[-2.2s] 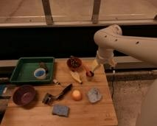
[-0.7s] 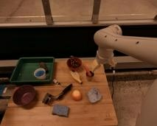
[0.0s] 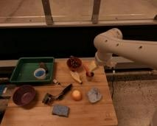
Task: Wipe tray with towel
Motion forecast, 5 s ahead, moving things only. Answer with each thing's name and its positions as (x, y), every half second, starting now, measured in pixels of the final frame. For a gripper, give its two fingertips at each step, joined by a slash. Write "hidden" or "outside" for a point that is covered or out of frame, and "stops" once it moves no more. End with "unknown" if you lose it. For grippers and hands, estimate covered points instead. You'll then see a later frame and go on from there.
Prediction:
blue-grey towel: (94, 95) (94, 95) (94, 95) (94, 95) (94, 95) (94, 96) (94, 97) (93, 96) (90, 87) (81, 74) (75, 69)
robot's right gripper: (91, 72)/(108, 66) (86, 76)/(102, 70) (87, 78)/(103, 74) (91, 86)/(107, 85) (89, 86)/(105, 84) (88, 93)/(103, 92) (91, 97)/(101, 97) (93, 96)/(95, 95) (91, 88)/(92, 87) (84, 73)/(84, 73) (77, 69)/(78, 69)

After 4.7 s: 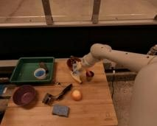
blue-grey towel: (76, 69) (75, 69) (72, 66) (63, 65) (53, 68) (53, 76) (48, 80) (41, 80) (37, 77) (36, 77) (38, 76)
white paper cup: (40, 74) (40, 74) (40, 74) (40, 74) (40, 74) (40, 74) (40, 74) (36, 73) (30, 73) (30, 73) (33, 71)
robot's right gripper: (77, 69)/(78, 69) (76, 69)/(77, 69) (75, 67)/(76, 67) (61, 62)/(62, 62) (54, 67)/(54, 67) (54, 74)/(55, 74) (50, 79)/(51, 78) (43, 80)/(43, 80) (39, 78)/(40, 77) (37, 77)/(37, 76) (37, 77)/(38, 77)

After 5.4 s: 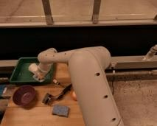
blue-grey towel: (39, 76) (39, 75) (40, 75) (41, 76) (41, 75) (39, 74) (38, 74) (39, 74) (41, 73) (42, 72) (38, 73)
white paper cup: (35, 69) (34, 69) (34, 68) (34, 68) (34, 68) (31, 66) (30, 66) (29, 66) (28, 67) (30, 66) (30, 66)
robot's right gripper: (40, 78)/(41, 77) (40, 76)/(41, 75) (41, 77)/(42, 77) (45, 79)/(46, 78) (44, 76)/(44, 76) (40, 74)/(41, 74) (34, 74)/(35, 74) (38, 78)/(39, 78) (44, 75)/(45, 74) (43, 73)/(44, 72) (39, 72)/(40, 72)

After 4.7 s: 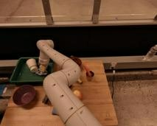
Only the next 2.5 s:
blue-grey towel: (41, 72) (36, 73) (39, 73) (42, 72) (41, 71) (37, 73)
white paper cup: (32, 65) (29, 66) (29, 66) (31, 66) (32, 65) (26, 66)
robot's right gripper: (43, 73)/(44, 72) (38, 72)/(38, 72) (41, 73)/(41, 72) (43, 71)/(43, 71) (41, 70)/(42, 69) (38, 73)/(39, 72)

